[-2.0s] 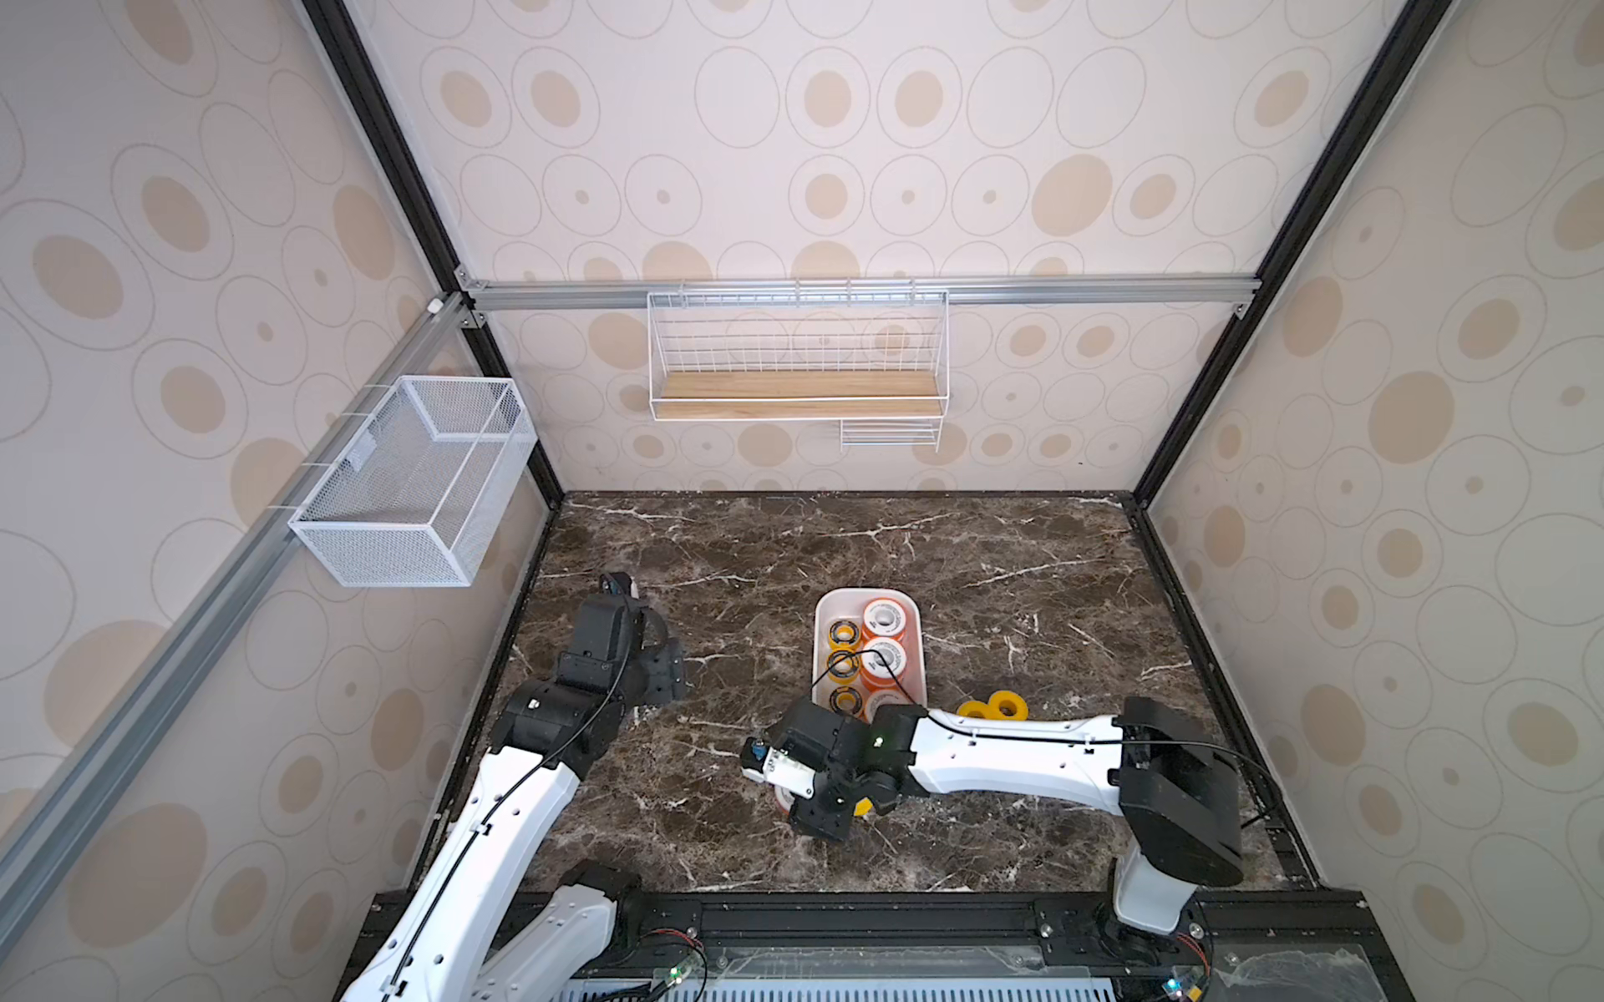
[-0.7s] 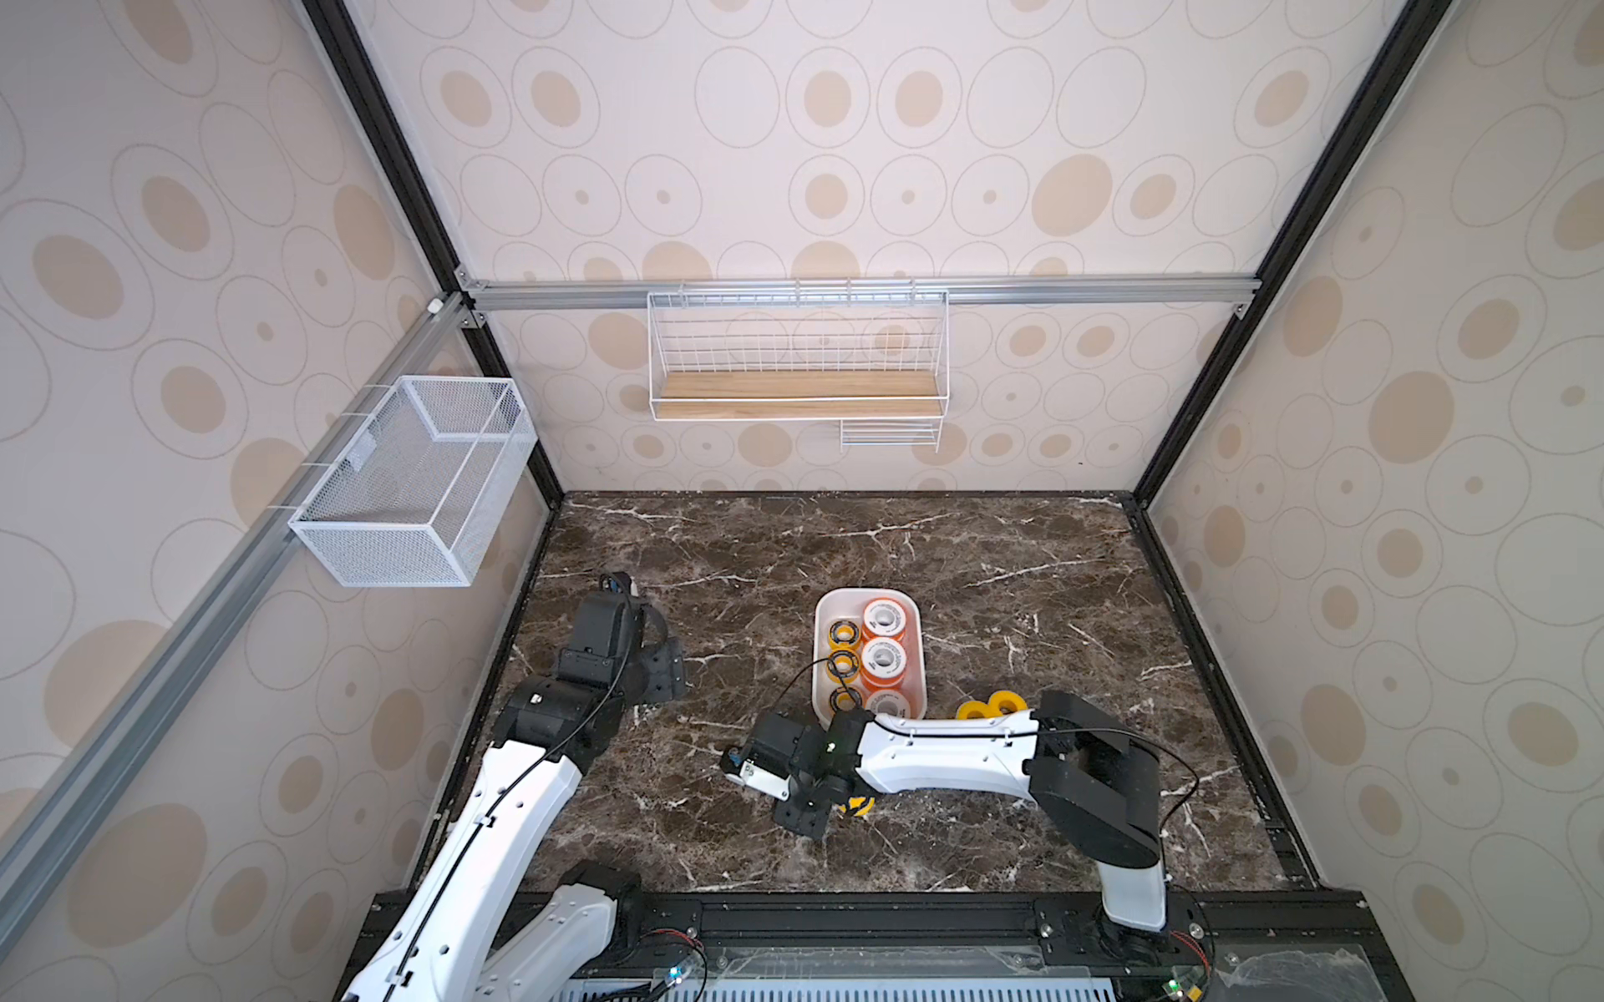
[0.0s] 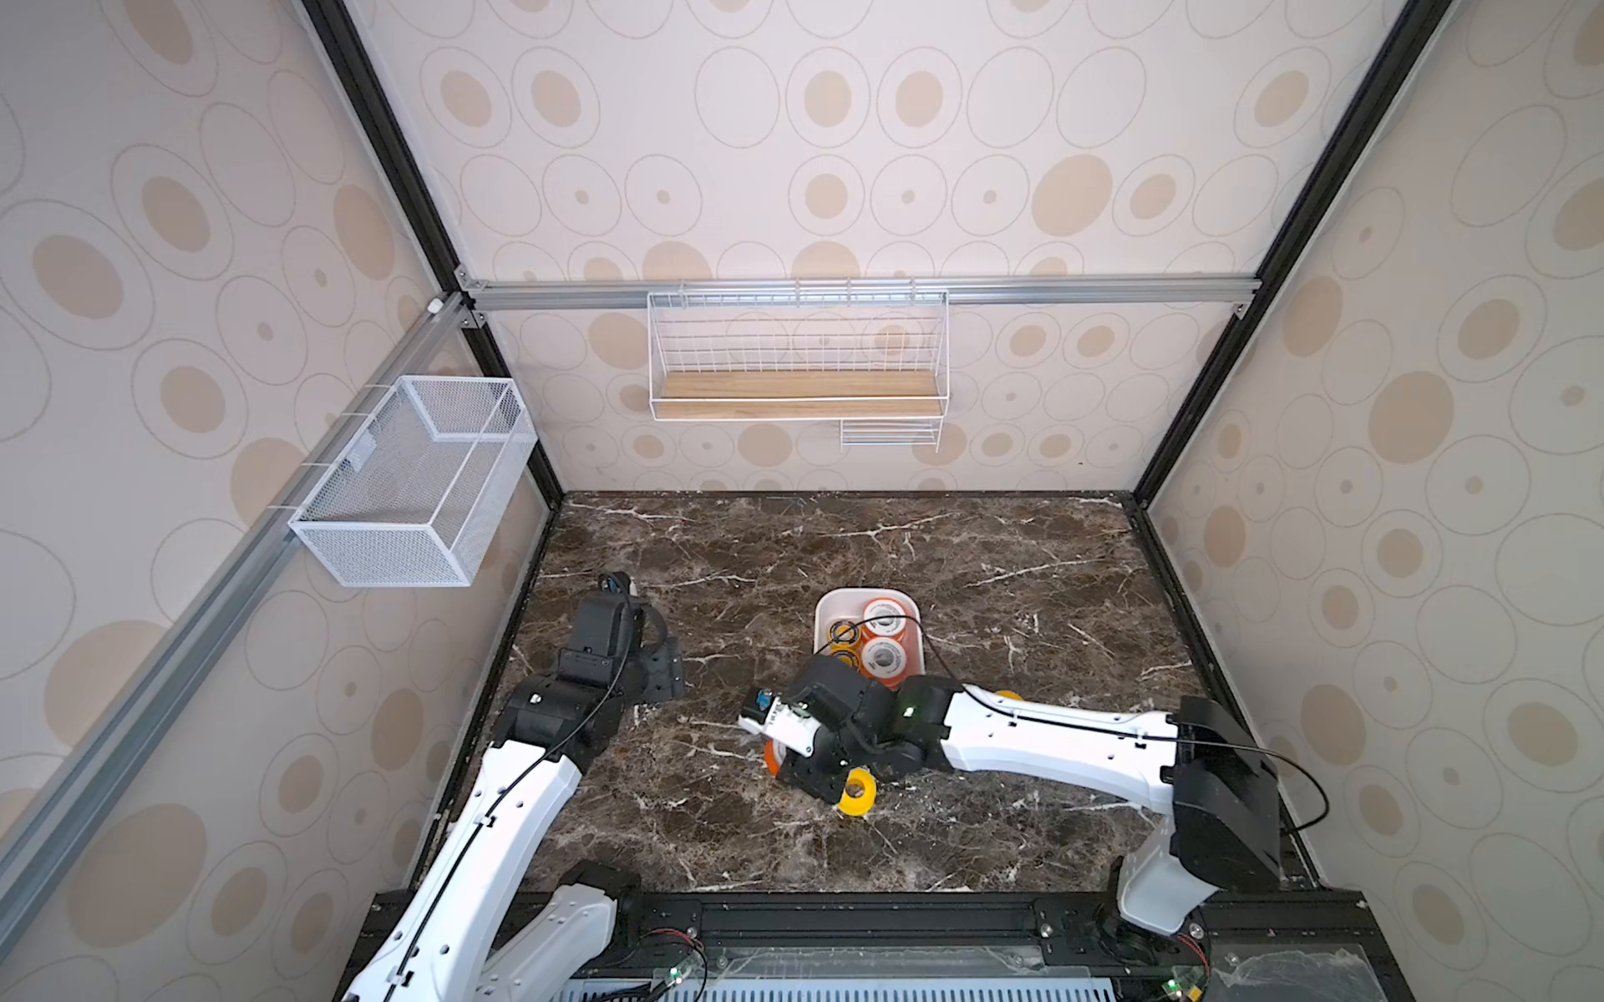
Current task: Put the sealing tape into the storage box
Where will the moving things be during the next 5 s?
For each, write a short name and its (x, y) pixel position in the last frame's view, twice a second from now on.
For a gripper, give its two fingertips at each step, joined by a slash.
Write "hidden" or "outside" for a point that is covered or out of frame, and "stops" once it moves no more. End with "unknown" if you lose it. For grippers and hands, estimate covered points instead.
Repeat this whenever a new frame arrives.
orange and white tape roll: (787, 759) (838, 699) (863, 697) (885, 697) stops
robot's left gripper: (615, 665)/(674, 658) (615, 665)/(674, 658) (616, 665)/(675, 658) (617, 665)/(675, 658) (617, 665)/(675, 658) (619, 666)/(677, 659) (623, 666)/(681, 660) (642, 671)/(698, 667) (703, 706)/(750, 706) (772, 745)/(824, 769) (821, 757)/(871, 796)
robot's right gripper: (782, 778)/(790, 763) (834, 705)/(843, 697) (865, 703)/(876, 696) (876, 710)/(887, 703) (878, 718)/(891, 710) (872, 719)/(900, 703) (884, 703)/(914, 687) (928, 674)/(960, 666) (953, 665)/(984, 661) stops

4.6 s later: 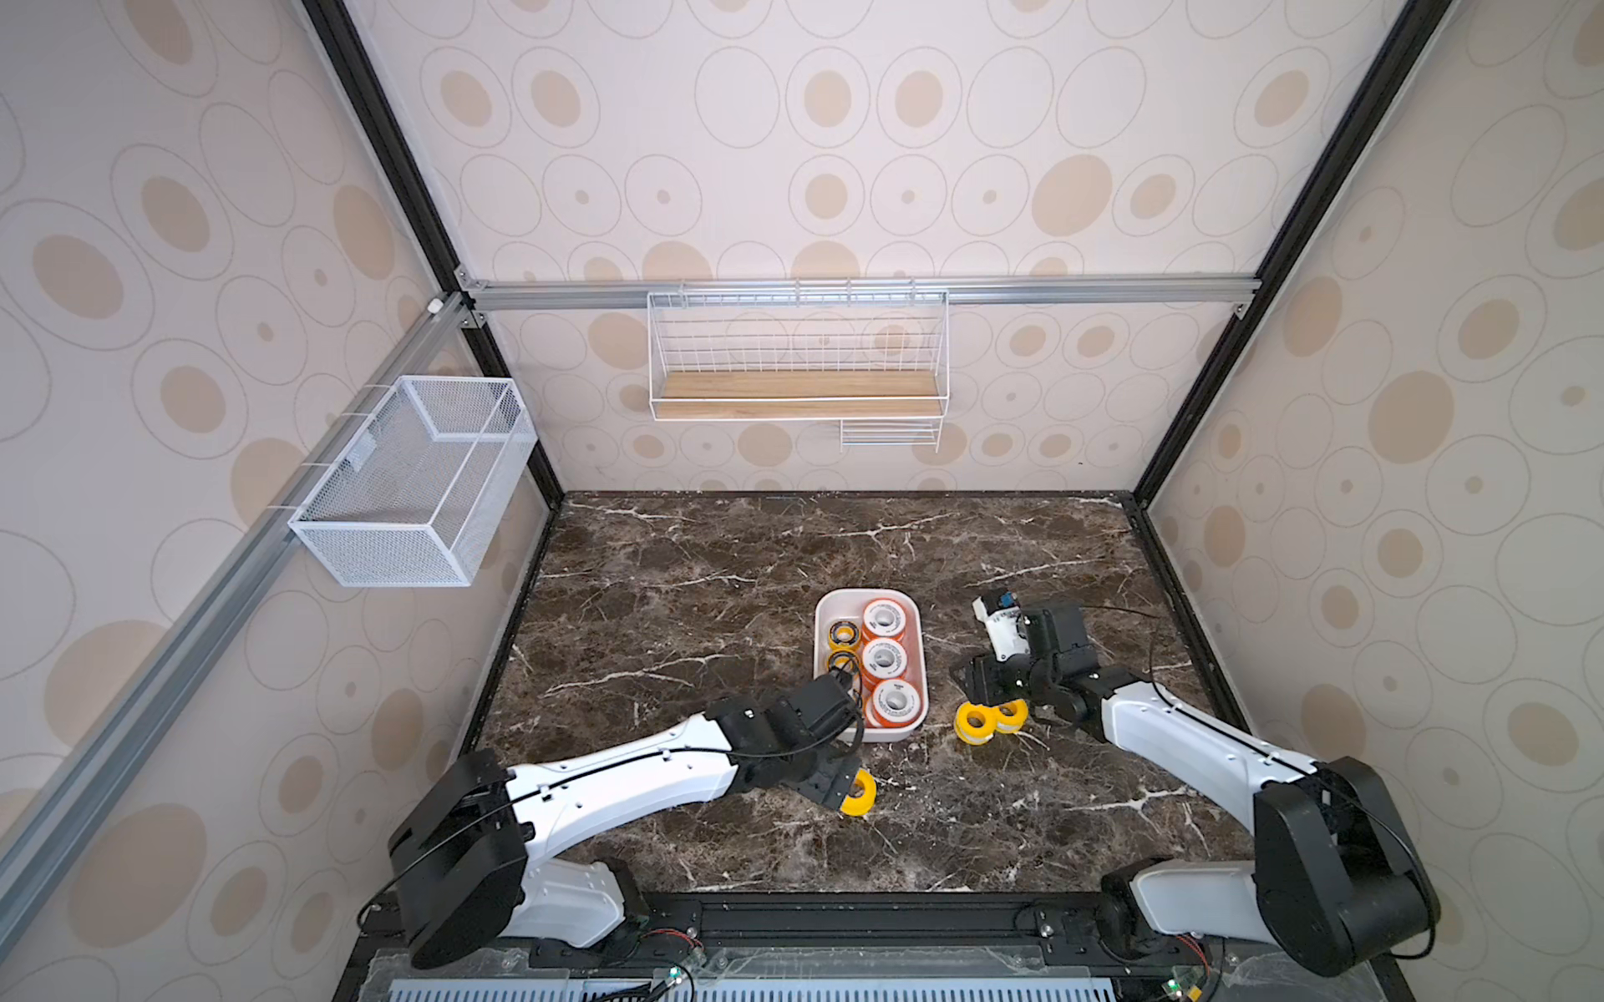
yellow tape roll: (855, 792) hidden hidden hidden hidden hidden (845, 694) (843, 667) stops
robot's left gripper: (793, 748)/(845, 781) (828, 762)/(876, 802) (836, 773)/(877, 811) (841, 776)/(877, 810) (837, 773)/(868, 802) (826, 752)/(859, 779) (807, 664)/(846, 681) (829, 616)/(865, 632) (824, 637)/(854, 653) (838, 656)/(856, 666) (837, 662)/(859, 676)
robot's right gripper: (952, 671)/(982, 667) (953, 674)/(983, 671) (952, 675)/(983, 672) (952, 676)/(983, 673) (952, 677)/(983, 674) (935, 677)/(963, 674) (923, 644)/(944, 645) (916, 641)/(929, 644) stops

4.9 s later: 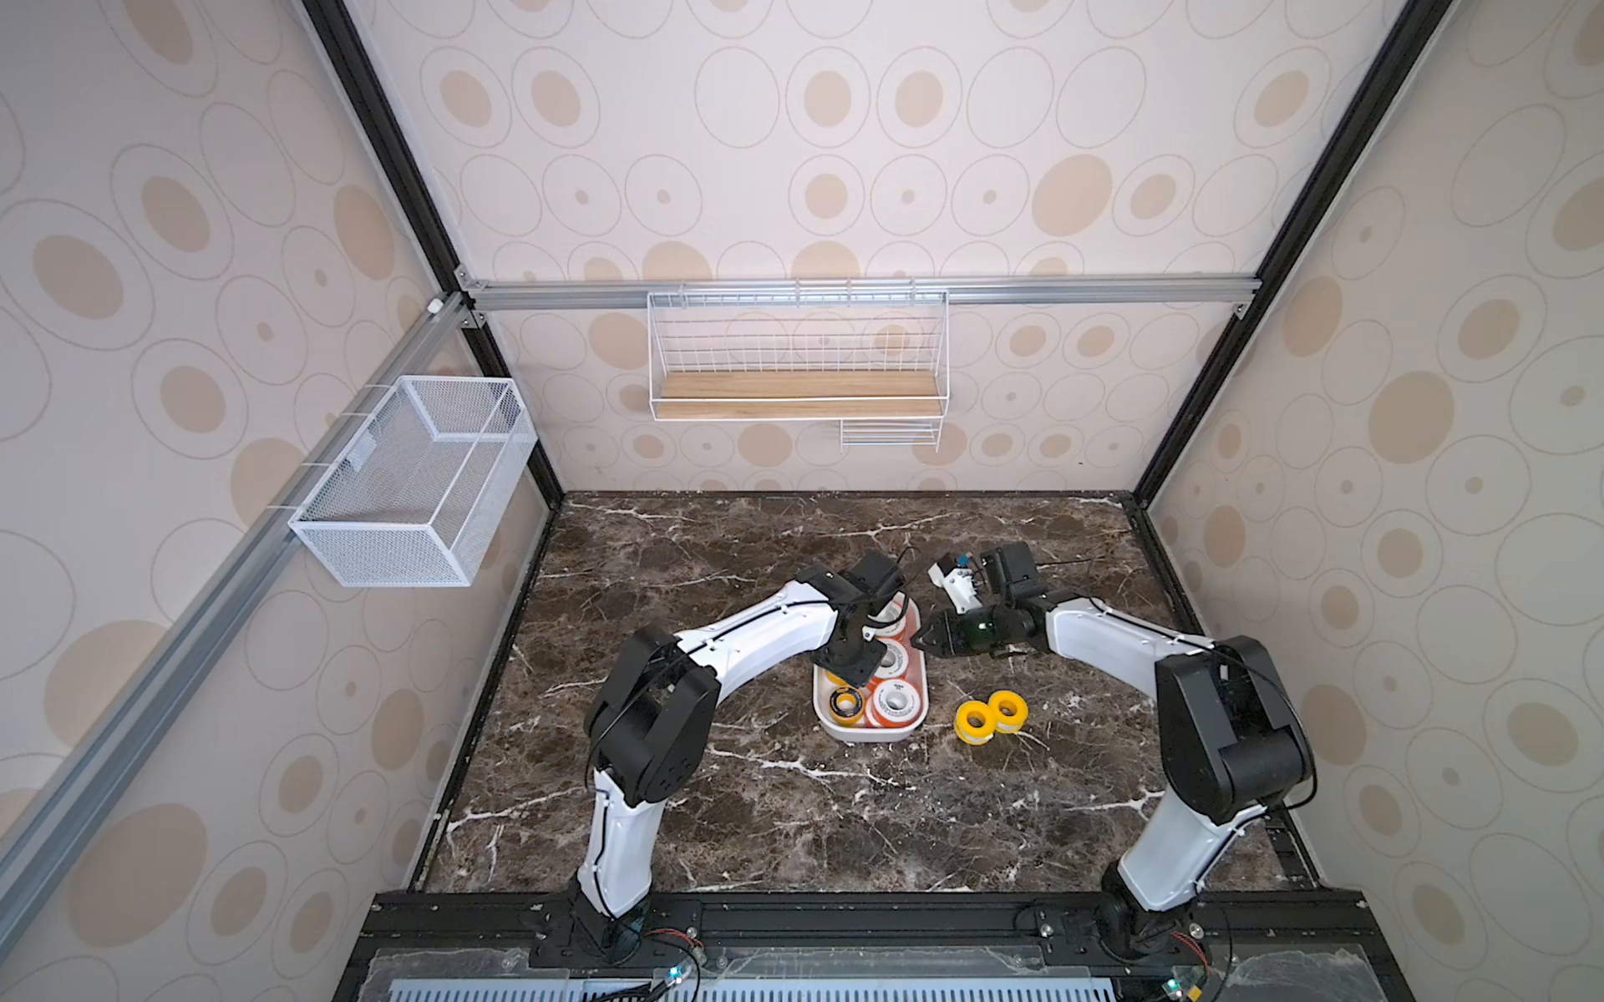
robot's left gripper: (839, 664)/(859, 676) (825, 645)/(859, 666) (830, 635)/(861, 655) (829, 636)/(863, 659) (832, 641)/(859, 660) (828, 639)/(857, 659) (808, 619)/(835, 632) (701, 641)/(732, 644) (682, 647)/(715, 650) stops
robot's right gripper: (913, 643)/(925, 644) (914, 644)/(928, 645) (917, 643)/(931, 644) (919, 642)/(934, 644) (920, 642)/(934, 643) (921, 643)/(937, 645) (916, 643)/(931, 642) (854, 670)/(855, 670) (839, 691)/(839, 691) (842, 680)/(843, 679) (844, 661)/(844, 661)

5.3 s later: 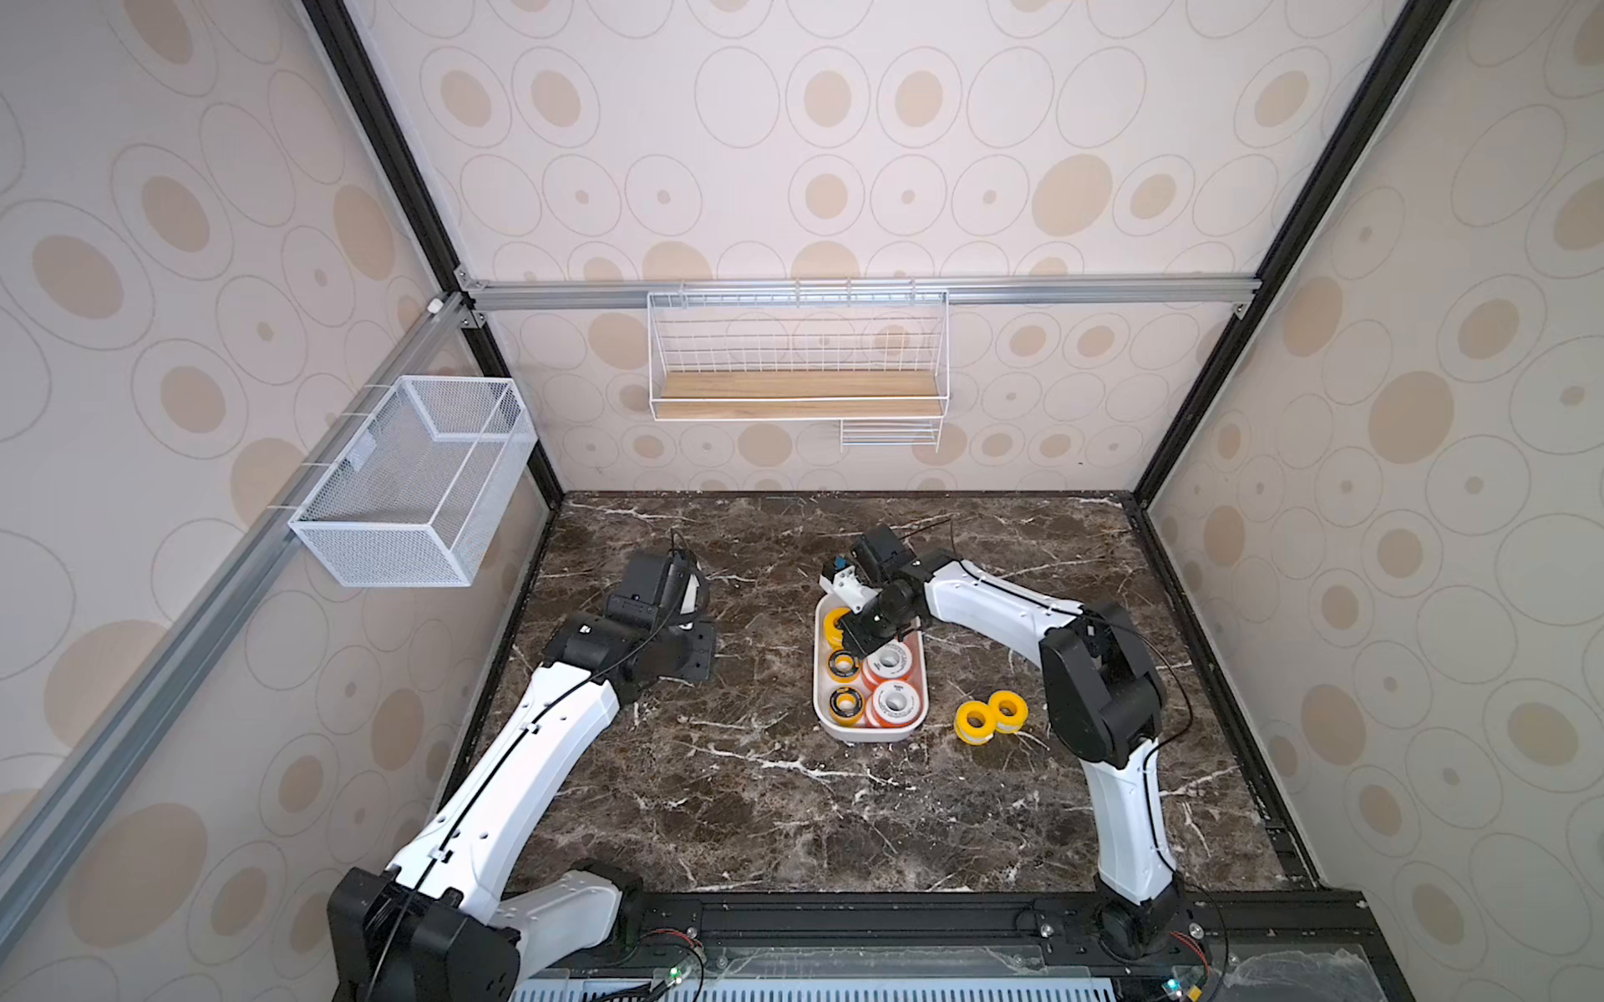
yellow tape roll: (1007, 709) (1007, 709) (1007, 709) (1007, 709) (1007, 709) (1007, 707) (1006, 706) (1005, 704) (1005, 702) (996, 688) (947, 663)
robot's right gripper: (845, 649)/(846, 648) (852, 638)/(866, 632) (965, 649)/(988, 646) (996, 691)/(1023, 689) (1007, 714)/(1033, 713) (999, 738)/(1033, 737) (988, 718)/(1025, 718) (984, 709)/(1026, 708) (988, 699)/(1021, 699) (987, 683)/(1017, 683) (937, 656)/(960, 655)

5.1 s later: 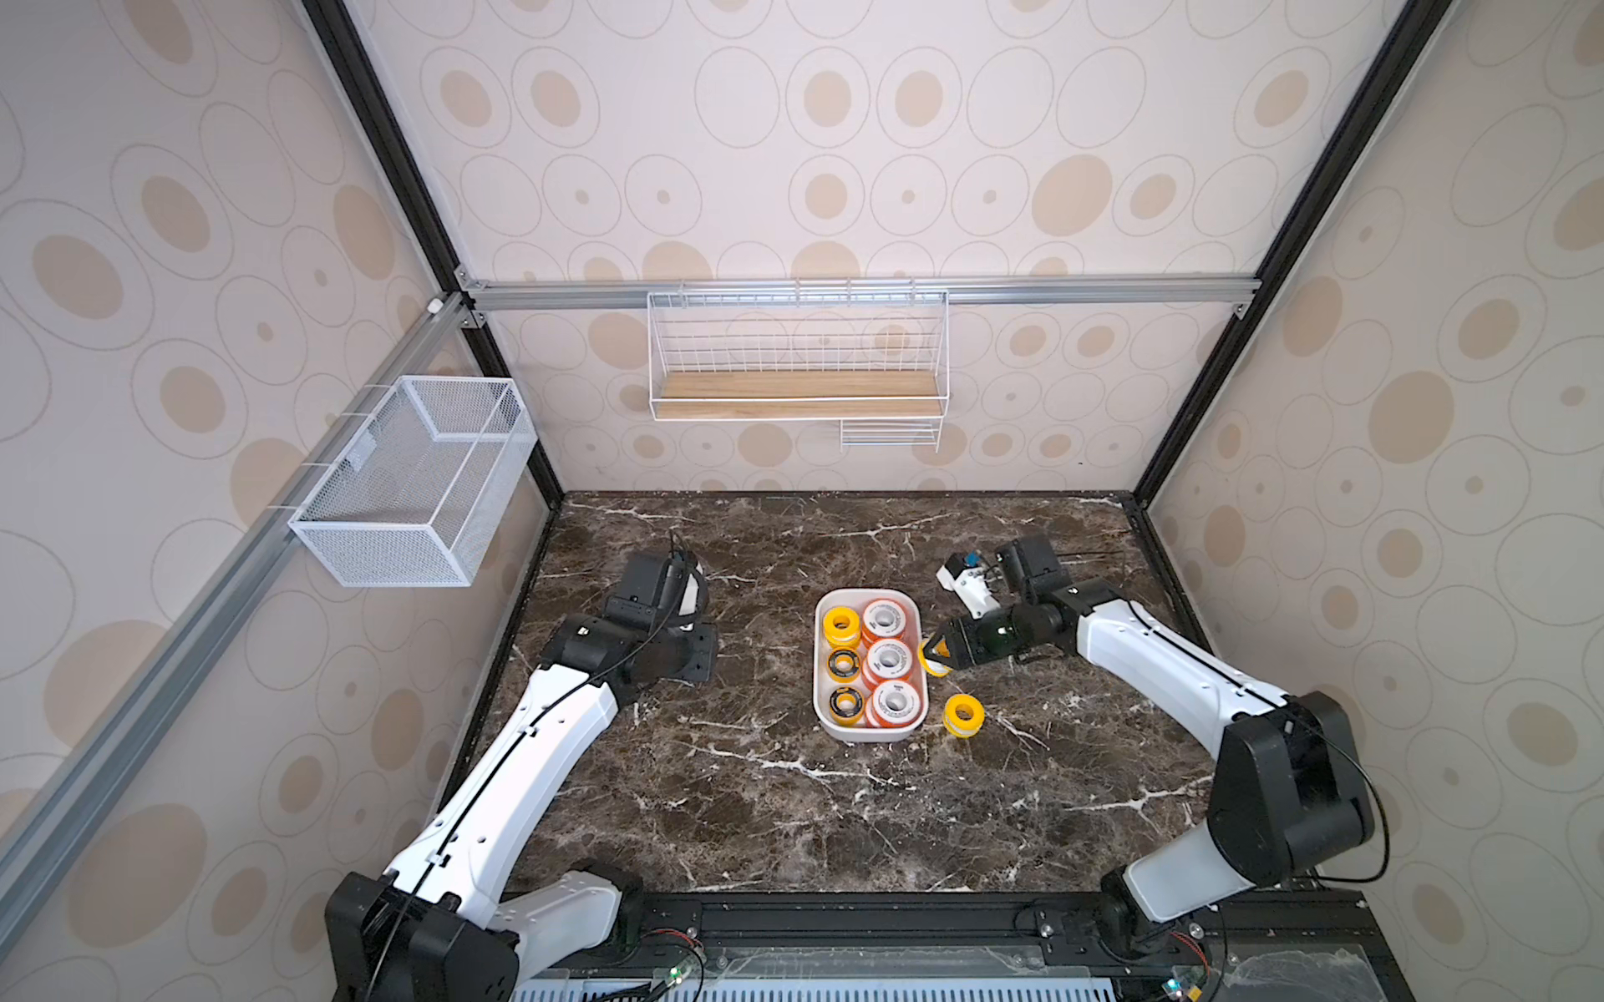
yellow tape roll: (940, 659) (882, 649) (850, 659) stops
robot's left gripper: (681, 648)/(716, 651) (680, 648)/(715, 651) (679, 647)/(714, 650) (678, 647)/(713, 650) (677, 647)/(712, 650) (676, 647)/(712, 649) (678, 647)/(713, 650) (701, 656)/(736, 658) (759, 675)/(788, 673) (794, 685)/(813, 682) (812, 688)/(824, 686)
robot's right gripper: (926, 653)/(949, 651) (865, 651)/(886, 644) (840, 662)/(862, 649) (832, 664)/(854, 650) (831, 667)/(854, 650) (829, 666)/(855, 647) (825, 666)/(855, 646) (882, 642)/(916, 626) (951, 710)/(990, 696) (949, 725)/(992, 712) (945, 725)/(987, 714)

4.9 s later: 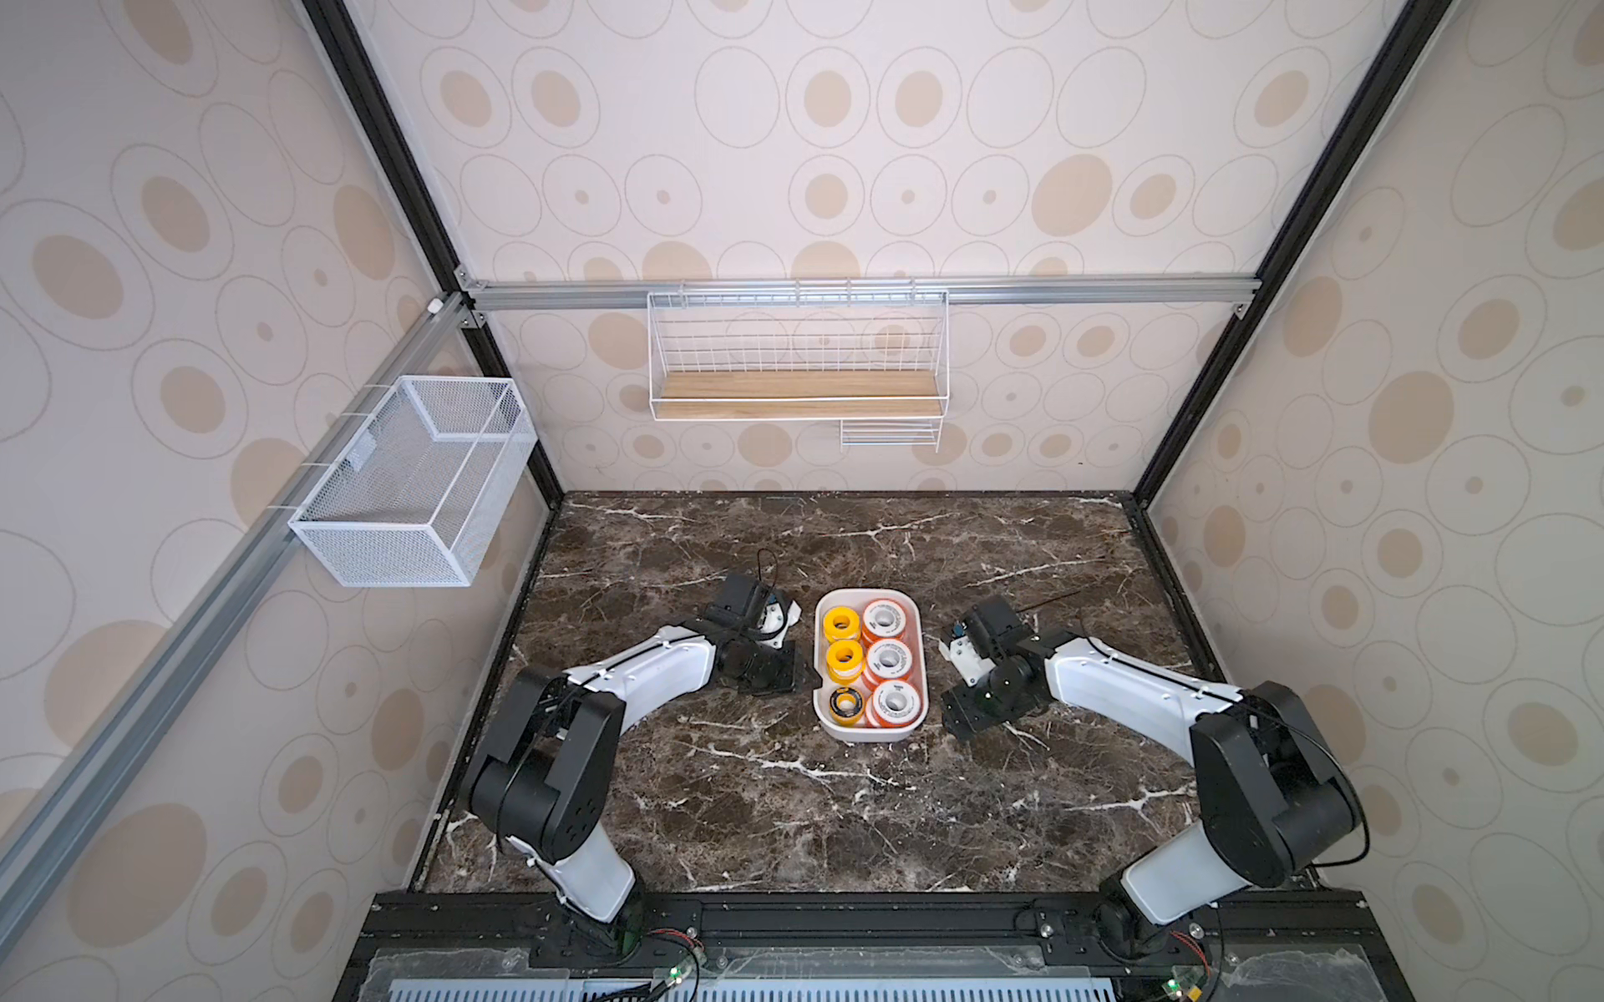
yellow tape roll: hidden hidden (967, 714) (972, 709) (949, 693) (896, 684) (856, 691) (850, 696) stops
robot's right gripper: (945, 724)/(988, 712) (945, 721)/(985, 712) (945, 715)/(981, 708) (954, 710)/(986, 703) (935, 688)/(962, 683) (876, 679)/(898, 671) (848, 688)/(871, 677) (841, 692)/(864, 679) (834, 699)/(857, 684) stops

